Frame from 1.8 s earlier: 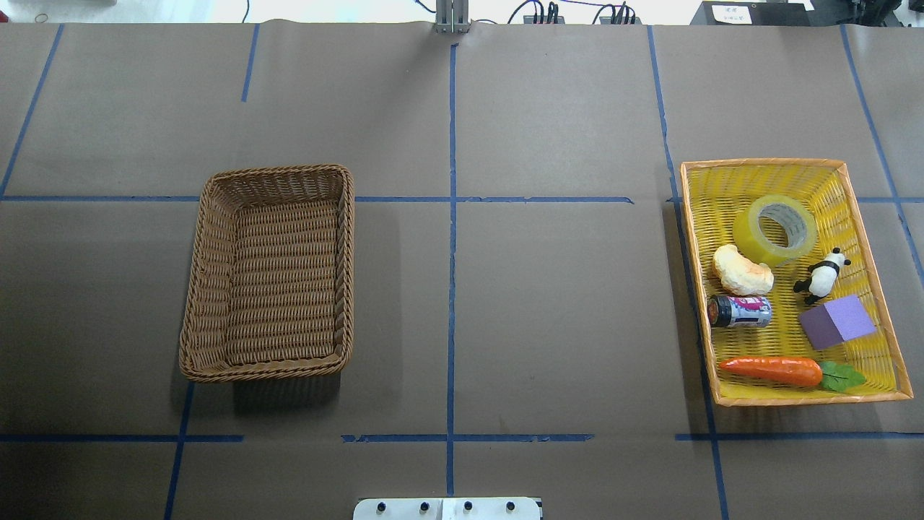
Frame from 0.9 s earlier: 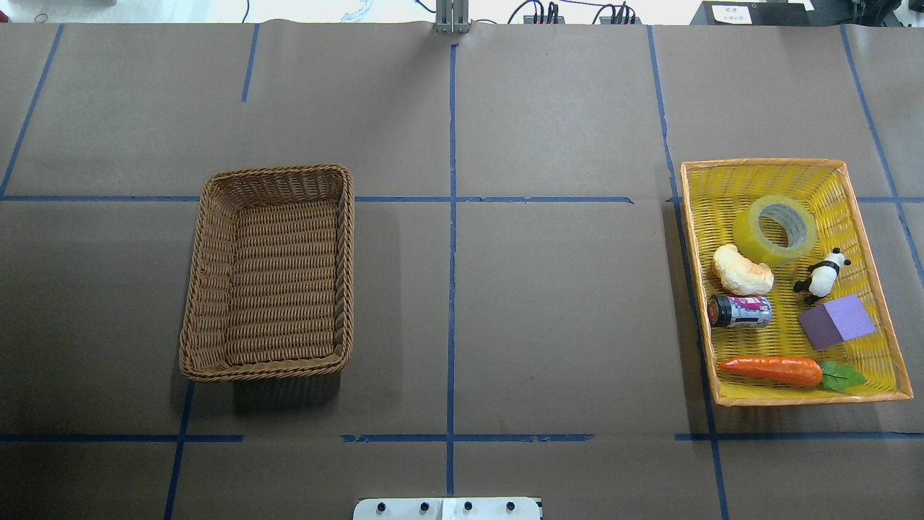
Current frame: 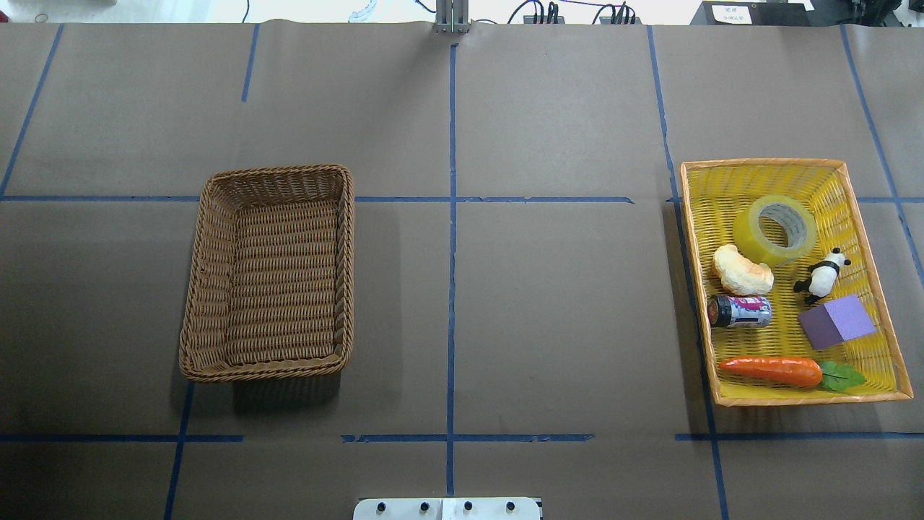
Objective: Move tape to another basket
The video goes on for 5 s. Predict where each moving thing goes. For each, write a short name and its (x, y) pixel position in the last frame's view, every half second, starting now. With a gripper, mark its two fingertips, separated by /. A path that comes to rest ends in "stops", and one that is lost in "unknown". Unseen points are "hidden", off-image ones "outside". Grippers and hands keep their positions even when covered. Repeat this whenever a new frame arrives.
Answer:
yellow tape roll: (775, 230) (775, 230) (775, 230) (775, 230) (775, 230) (775, 230) (775, 230) (775, 230) (775, 230) (773, 226) (782, 190)
robot's right gripper: outside outside outside (868, 175)/(919, 174) (822, 190)/(870, 189) (796, 211)/(844, 207) (782, 222)/(829, 218) (780, 228)/(827, 224) (780, 231)/(818, 227) (787, 227)/(798, 226) (792, 195)/(803, 195)

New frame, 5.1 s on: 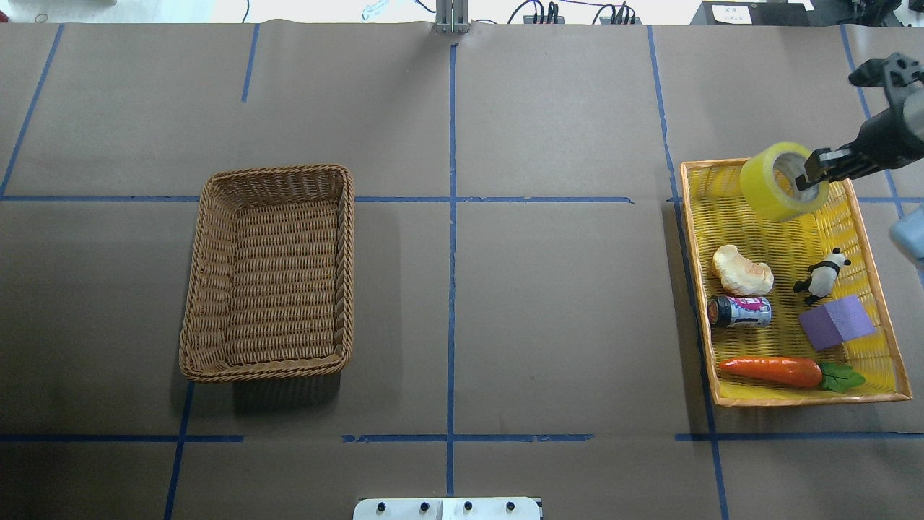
yellow tape roll: (784, 182) (781, 149) (728, 140) (662, 156) (602, 179) (534, 218) (469, 256) (457, 265) (448, 271) (441, 274) (434, 290)
robot's left gripper: outside outside outside (15, 187)/(64, 166) (116, 210)/(150, 170) (236, 216)/(249, 154) (333, 225)/(332, 149) (375, 263)/(371, 183) (415, 305)/(416, 227) (421, 314)/(423, 234) (420, 314)/(422, 234)
robot's right gripper: (796, 187)/(807, 186) (795, 158)/(805, 160) (738, 156)/(747, 161) (660, 172)/(666, 179) (599, 195)/(603, 204) (535, 237)/(538, 247) (471, 277)/(476, 287) (462, 284)/(466, 294) (446, 294)/(451, 304) (442, 297)/(447, 306) (436, 312)/(442, 321)

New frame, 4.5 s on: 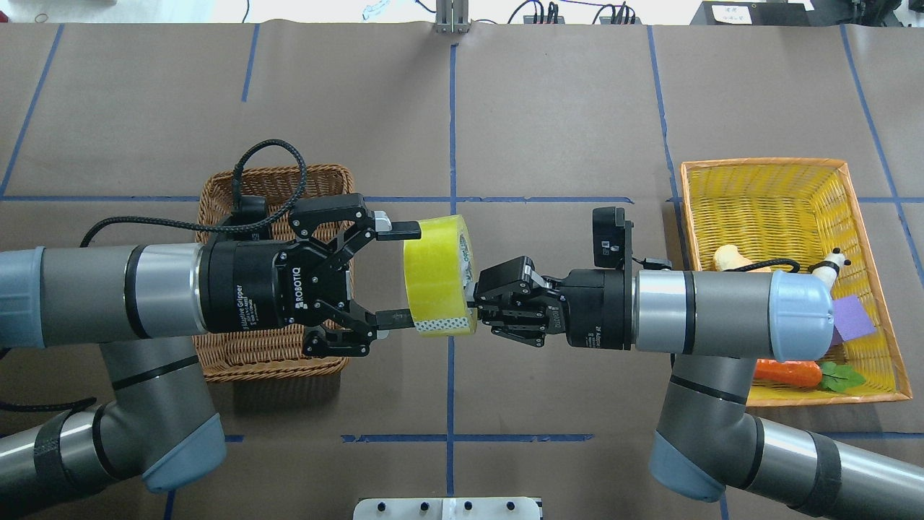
yellow tape roll: (440, 274) (434, 292) (427, 309) (421, 323) (419, 318) (411, 310) (375, 264) (295, 227) (260, 223) (261, 241) (269, 252)
robot's left gripper: (420, 314)/(423, 234) (420, 313)/(422, 234) (420, 313)/(422, 234) (420, 313)/(422, 233) (427, 301)/(429, 243) (432, 280)/(432, 261) (392, 232)/(393, 212) (317, 198)/(321, 181) (288, 202)/(296, 190) (290, 225)/(299, 217) (293, 259)/(304, 254)
robot's right gripper: (442, 297)/(447, 307) (435, 314)/(441, 324) (428, 333)/(433, 342) (424, 344)/(430, 353) (423, 338)/(432, 352) (430, 315)/(452, 354) (445, 278)/(465, 320) (489, 188)/(521, 236) (583, 118)/(626, 159) (651, 107)/(703, 126) (747, 118)/(805, 111)

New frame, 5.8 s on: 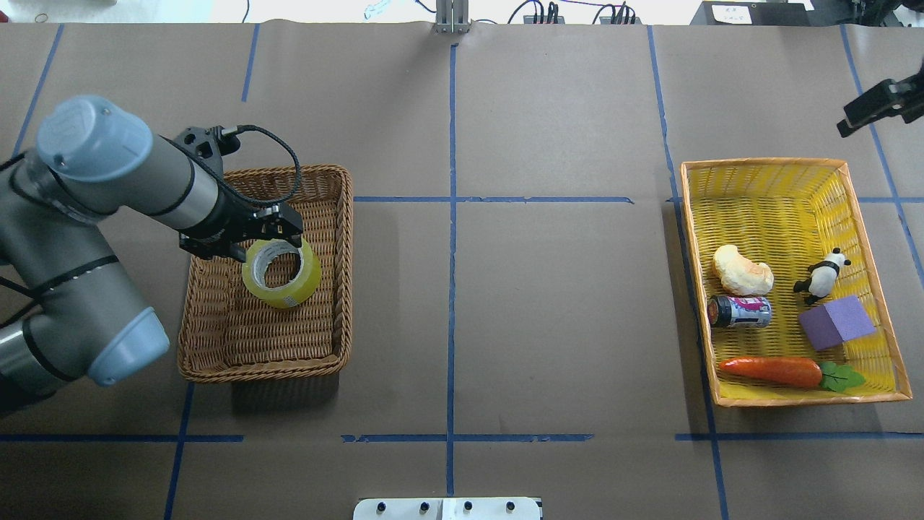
robot's left gripper: (247, 254)/(294, 241) (142, 205)/(203, 196) (12, 181)/(73, 178) outside outside outside outside outside stops
robot's right gripper: (843, 133)/(900, 119) outside outside outside stops

